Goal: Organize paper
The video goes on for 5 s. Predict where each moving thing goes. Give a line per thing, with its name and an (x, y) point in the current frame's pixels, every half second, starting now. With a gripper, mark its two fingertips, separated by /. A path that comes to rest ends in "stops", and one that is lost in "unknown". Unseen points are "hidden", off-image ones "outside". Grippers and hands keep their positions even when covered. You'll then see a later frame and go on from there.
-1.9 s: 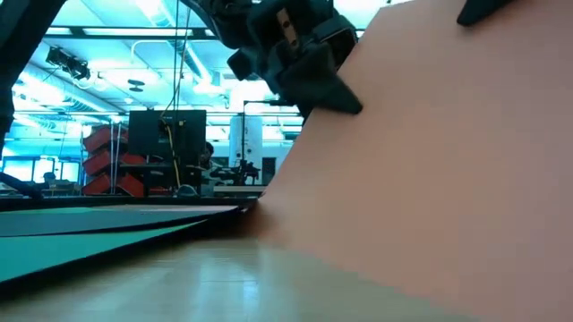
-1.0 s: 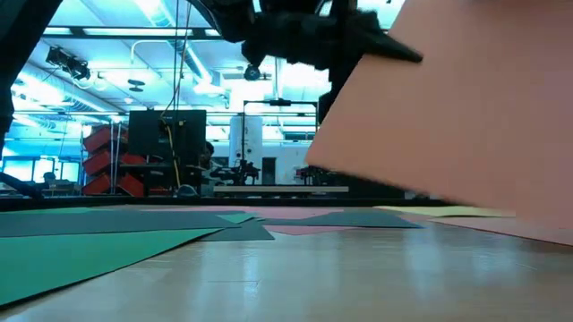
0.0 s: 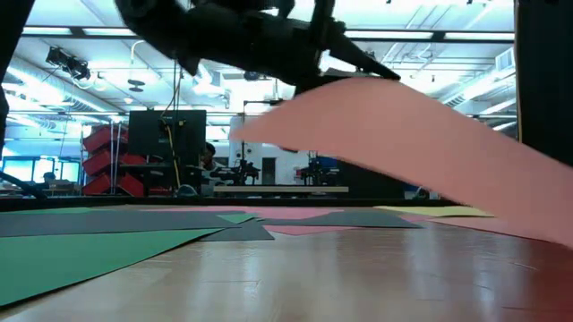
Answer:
orange paper sheet: (416, 148) (403, 150) (404, 171) (407, 188) (407, 186) (410, 197) (416, 183) (425, 185) (439, 206) (418, 225) (438, 227)
robot's left gripper: (399, 78)/(399, 78) (383, 97)/(383, 97) (378, 123)/(378, 123) (367, 137)/(367, 137) (371, 137)/(371, 137) (386, 139)/(386, 139) (379, 128)/(379, 128) (376, 136)/(376, 136) (377, 141)/(377, 141) (389, 145)/(389, 145) (395, 160)/(395, 160)
robot's right gripper: outside outside outside outside outside outside (570, 72)/(570, 72) (523, 175)/(523, 175) outside outside outside

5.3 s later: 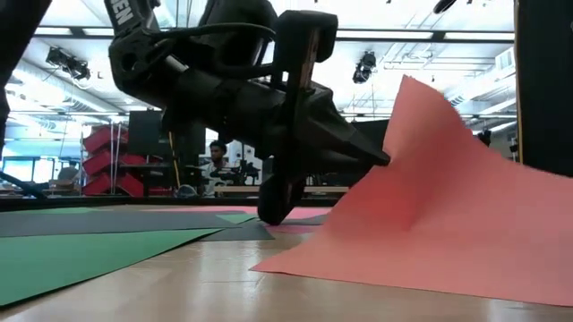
orange paper sheet: (443, 222) (434, 240) (438, 236) (442, 232) (449, 223) (459, 209) (462, 197) (452, 188) (448, 184) (444, 179) (451, 173)
orange paper sheet: hidden hidden hidden hidden hidden hidden (519, 230) (517, 231) (512, 232) (507, 234) (506, 235)
black paper sheet: (228, 231) (228, 231) (221, 232) (213, 234) (210, 234) stops
robot's left gripper: (388, 177)/(388, 177) (375, 188)/(377, 181) (364, 208)/(374, 177) (365, 202)/(365, 200) (362, 181)/(362, 181) (367, 157)/(367, 157) (381, 132)/(381, 132) (367, 125)/(367, 125) (358, 111)/(358, 111) (360, 106)/(360, 106) (372, 82)/(372, 82)

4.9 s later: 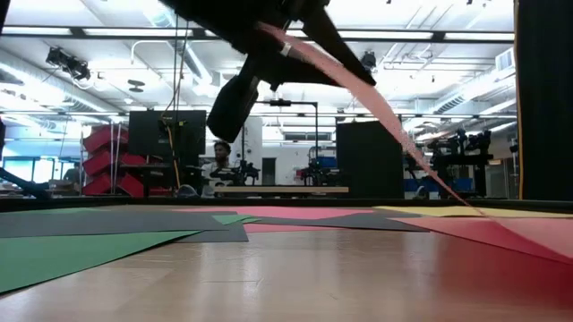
orange paper sheet: (448, 174) (464, 165) (491, 174) (475, 229) (463, 261) (461, 261) (461, 261) (454, 260) (457, 256) stops
orange paper sheet: (506, 234) (506, 235) (506, 240) (492, 246) (480, 252) (479, 253) (479, 253) (483, 256) stops
robot's left gripper: (375, 84)/(375, 84) (391, 95)/(391, 95) (397, 94)/(397, 94) (402, 94)/(402, 94) (348, 141)/(348, 141) (357, 187)/(357, 187) (356, 228)/(356, 228) (361, 238)/(361, 238) (357, 236)/(357, 236) (339, 213)/(339, 213) (308, 240)/(308, 240)

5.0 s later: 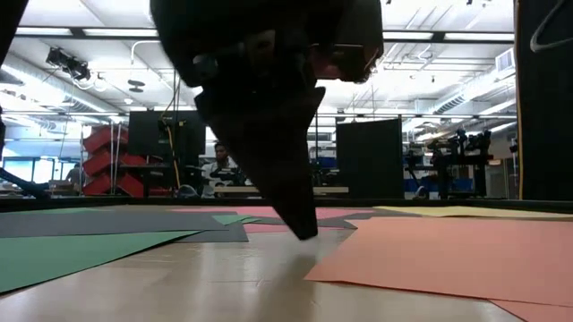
orange paper sheet: (458, 255) (470, 258) (488, 266) (485, 267) (482, 267) (479, 267) (479, 267) (479, 267) (483, 267) (486, 266) (479, 266)
robot's left gripper: (308, 240)/(308, 240) (344, 294)/(344, 294) (418, 292)/(418, 292) outside outside (460, 217)/(460, 217) (302, 248)/(302, 248) outside outside (490, 303)/(490, 303) (522, 177)/(522, 177)
robot's right gripper: outside outside outside outside outside outside outside outside outside (568, 224)/(568, 224) (565, 193)/(565, 193)

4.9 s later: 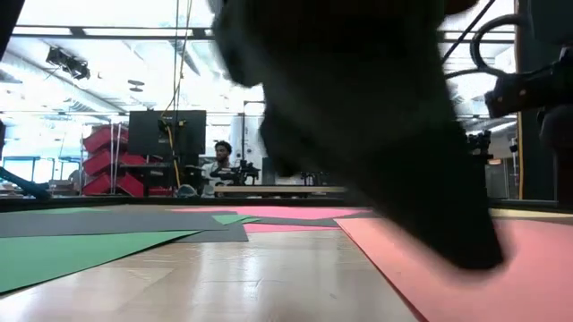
orange paper sheet: (479, 266) (479, 266) (479, 266) (479, 266) (479, 266) (479, 266) (492, 255) (514, 239) (527, 229) (532, 227) (533, 226)
orange paper sheet: (477, 267) (477, 267) (477, 267) (477, 267) (477, 267) (477, 267) (491, 257) (512, 241) (526, 231) (530, 229) (531, 228)
robot's left gripper: (494, 248)/(494, 248) (509, 67)/(509, 67) (428, 149)/(428, 149) (407, 125)/(407, 125) (341, 38)/(341, 38) outside outside outside outside stops
robot's right gripper: (563, 203)/(563, 203) (530, 132)/(530, 132) outside outside (541, 186)/(541, 186) (507, 211)/(507, 211) (555, 245)/(555, 245) outside outside outside outside

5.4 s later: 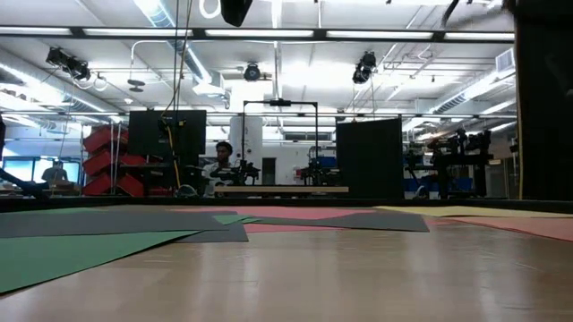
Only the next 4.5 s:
robot's left gripper: outside outside outside (355, 11)/(355, 11) (357, 7)/(357, 7) (358, 4)/(358, 4) stops
robot's right gripper: outside outside outside outside outside (477, 180)/(477, 180) (450, 212)/(450, 212) (461, 227)/(461, 227) (470, 223)/(470, 223) (443, 181)/(443, 181)

